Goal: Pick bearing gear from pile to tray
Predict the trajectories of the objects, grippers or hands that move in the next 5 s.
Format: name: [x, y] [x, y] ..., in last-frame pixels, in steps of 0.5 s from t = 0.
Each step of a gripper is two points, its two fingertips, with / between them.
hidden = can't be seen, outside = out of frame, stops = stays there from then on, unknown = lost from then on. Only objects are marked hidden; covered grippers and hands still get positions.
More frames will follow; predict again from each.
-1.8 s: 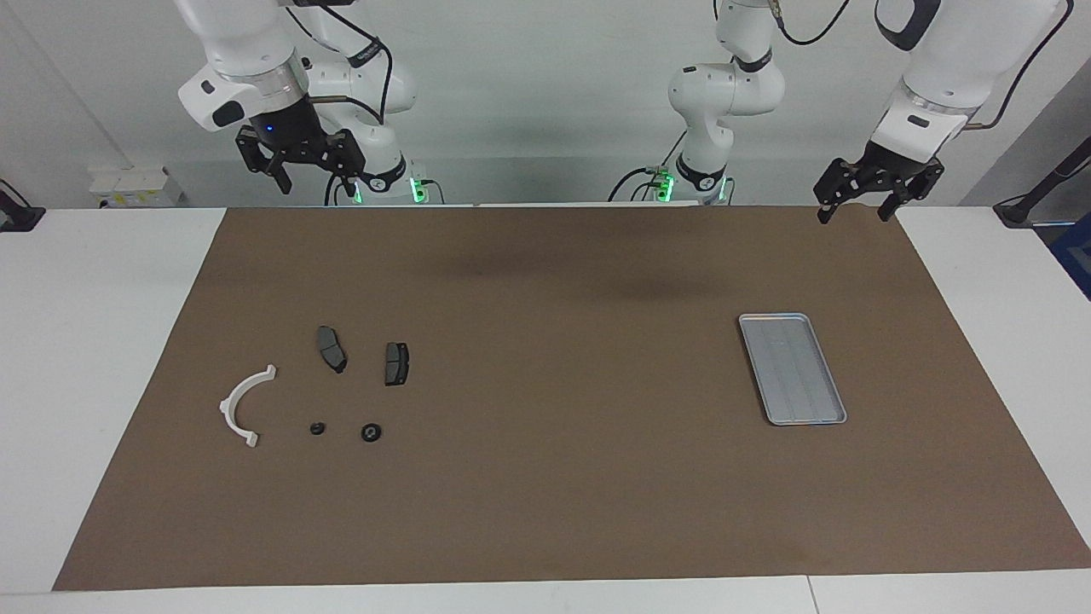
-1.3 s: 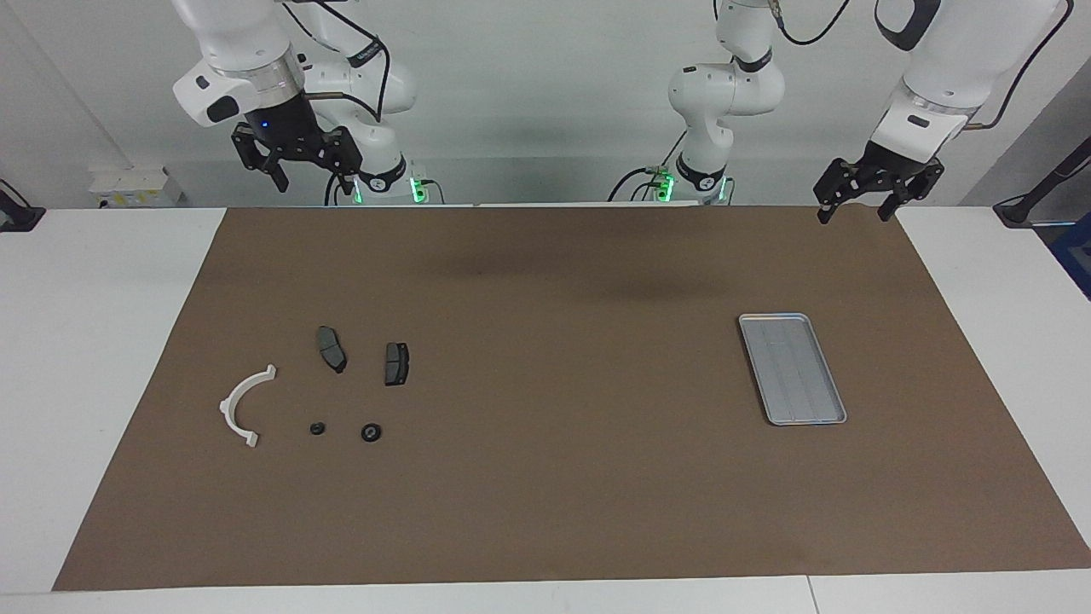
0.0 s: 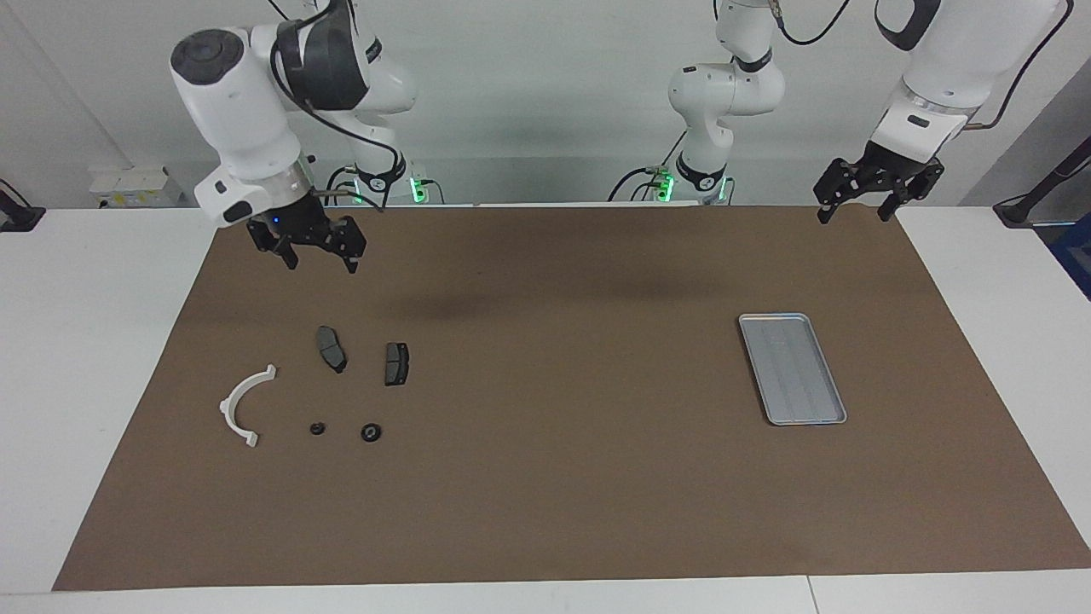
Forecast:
larger black bearing gear: [370, 433] [370, 433] [370, 433] [370, 433] [370, 433] [370, 432] [368, 419] [424, 335] [520, 288] [577, 300] [583, 327]
robot's right gripper: [297, 266]/[352, 270] [324, 366]/[370, 379] [342, 407]/[385, 425] [353, 422]/[394, 438] [352, 427]/[387, 442] [364, 434]/[379, 441] [356, 420]/[373, 426] [389, 332]/[408, 337] [525, 267]/[542, 275] [570, 299]/[584, 308] [575, 330]/[588, 338]

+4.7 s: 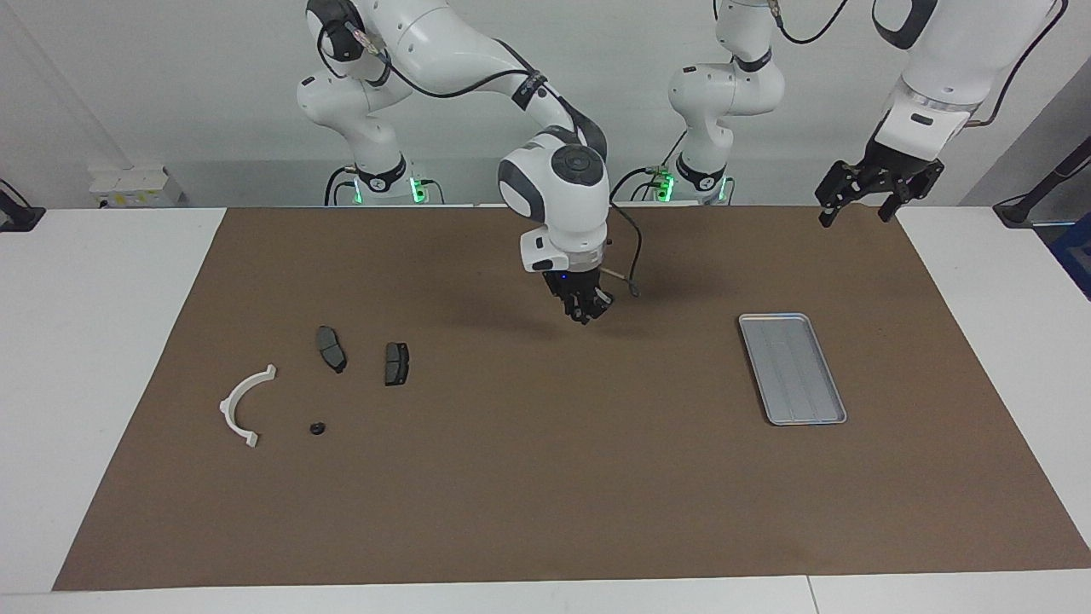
larger black bearing gear: [583, 316] [583, 335] [579, 344] [578, 345] [578, 345] [578, 345] [578, 345] [578, 345] [617, 340] [696, 332] [774, 324]
smaller black bearing gear: [317, 428] [317, 428] [317, 428] [317, 428] [317, 428] [317, 428] [317, 428] [317, 428] [317, 423] [316, 412] [316, 401]
robot's left gripper: [829, 223]/[884, 217] [812, 239]/[865, 234] [812, 239]/[864, 234] [788, 246]/[840, 240] [648, 304]/[695, 292] [577, 361]/[618, 347] [563, 355]/[603, 341] [565, 350]/[604, 337] [562, 348]/[596, 337] [573, 348]/[587, 343] [706, 338]/[724, 333]
robot's right gripper: [571, 314]/[585, 322] [576, 337]/[589, 345] [572, 342]/[585, 350] [546, 331]/[580, 356] [414, 336]/[459, 358] [295, 379]/[340, 398] [290, 410]/[334, 427] [295, 420]/[334, 436] [303, 427]/[329, 438] [313, 432]/[323, 437] [307, 416]/[318, 421]

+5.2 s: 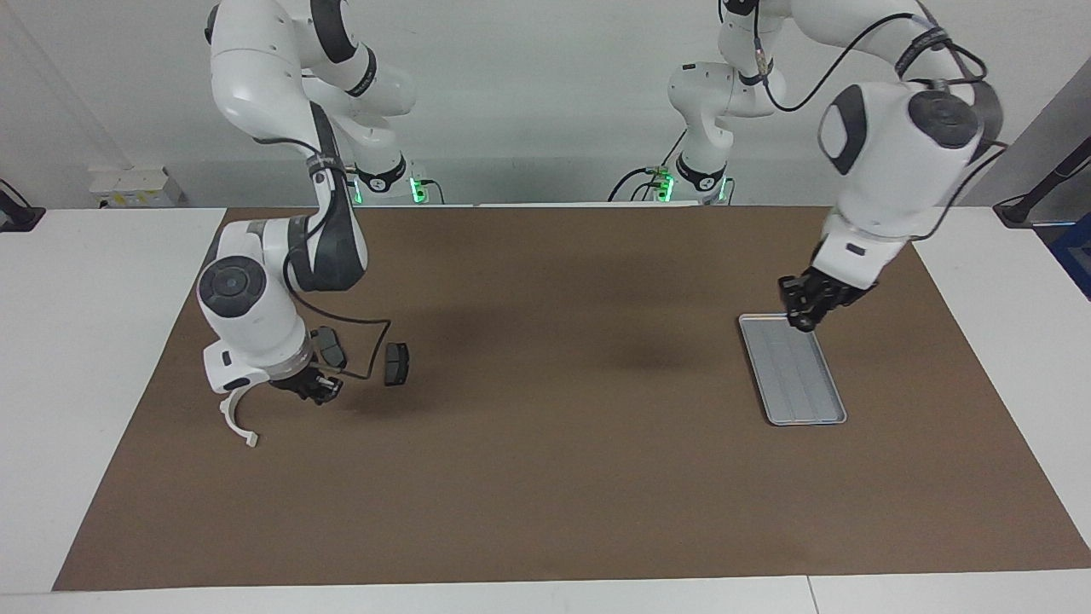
larger black bearing gear: [801, 321] [850, 334] [814, 348] [794, 352] [782, 355] stops
smaller black bearing gear: [315, 397] [434, 313] [555, 286] [581, 317] [582, 343] [581, 346] [581, 346] [581, 346] [581, 346] [581, 346] [592, 345]
robot's left gripper: [797, 321]/[816, 319] [842, 344]/[861, 344] [807, 346]/[824, 346] [786, 352]/[802, 352] [778, 354]/[793, 354] [777, 355]/[794, 354] [773, 355]/[800, 354] [655, 345]/[684, 339] [569, 338]/[596, 330] [570, 352]/[597, 345] [579, 352]/[589, 349]
robot's right gripper: [308, 394]/[320, 398] [418, 303]/[431, 307] [563, 281]/[573, 287] [574, 320]/[583, 326] [576, 345]/[585, 351] [569, 346]/[587, 359] [520, 353]/[553, 381] [440, 357]/[487, 375] [343, 357]/[401, 354] [302, 324]/[364, 316] [274, 257]/[337, 252]

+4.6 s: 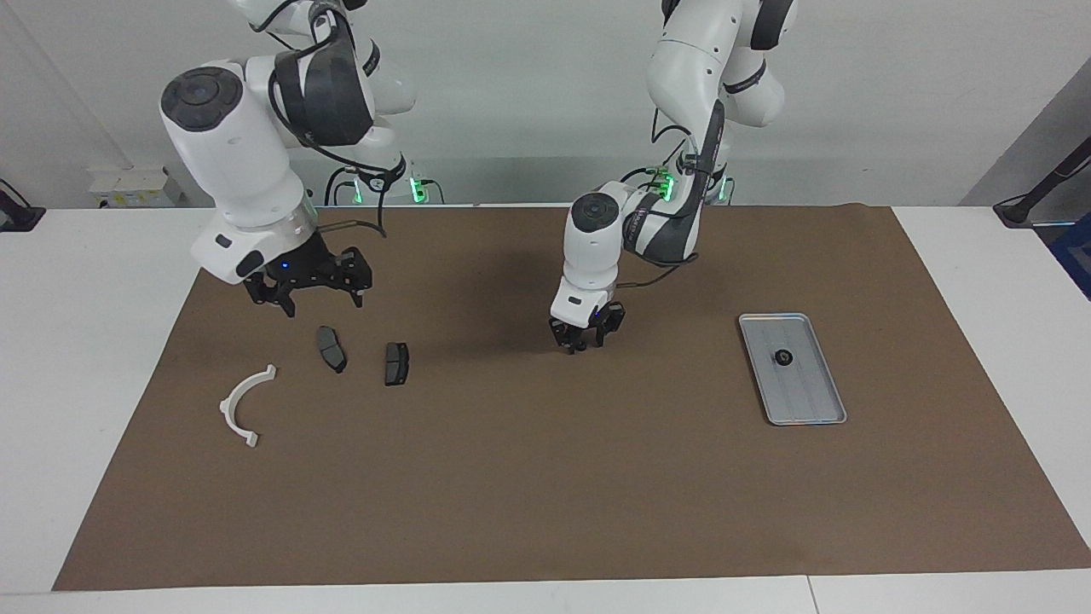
smaller black bearing gear: [581, 346] [596, 345] [738, 333] [827, 358] [812, 388] [802, 391] stops
robot's left gripper: [571, 352]/[597, 345] [581, 353]/[591, 350] [748, 318]/[761, 316] [839, 367]/[852, 366] [810, 394]/[822, 393] [797, 395]/[808, 394] [795, 396]/[808, 395] [782, 395]/[829, 394] [801, 322]/[854, 315] [790, 239]/[843, 232] [794, 228]/[849, 223]
robot's right gripper: [294, 310]/[356, 302] [273, 238]/[335, 233] [270, 229]/[331, 227] stops

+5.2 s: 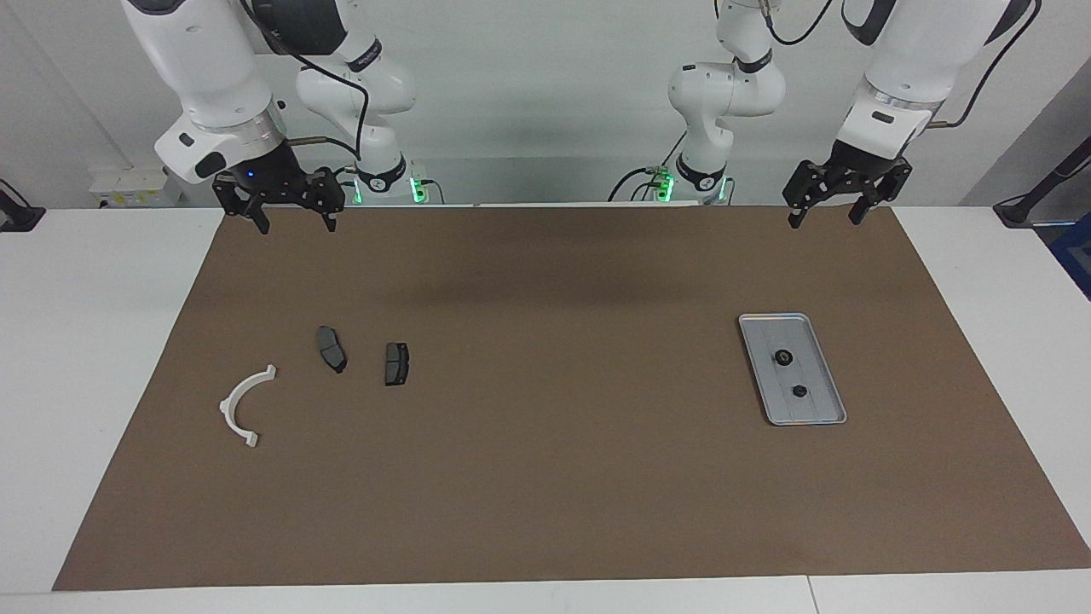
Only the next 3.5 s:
robot's left gripper: [797, 224]/[854, 220] [799, 221]/[856, 217] [797, 218]/[855, 214] [801, 220]/[859, 218] [804, 235]/[863, 233] [803, 240]/[861, 238] stops

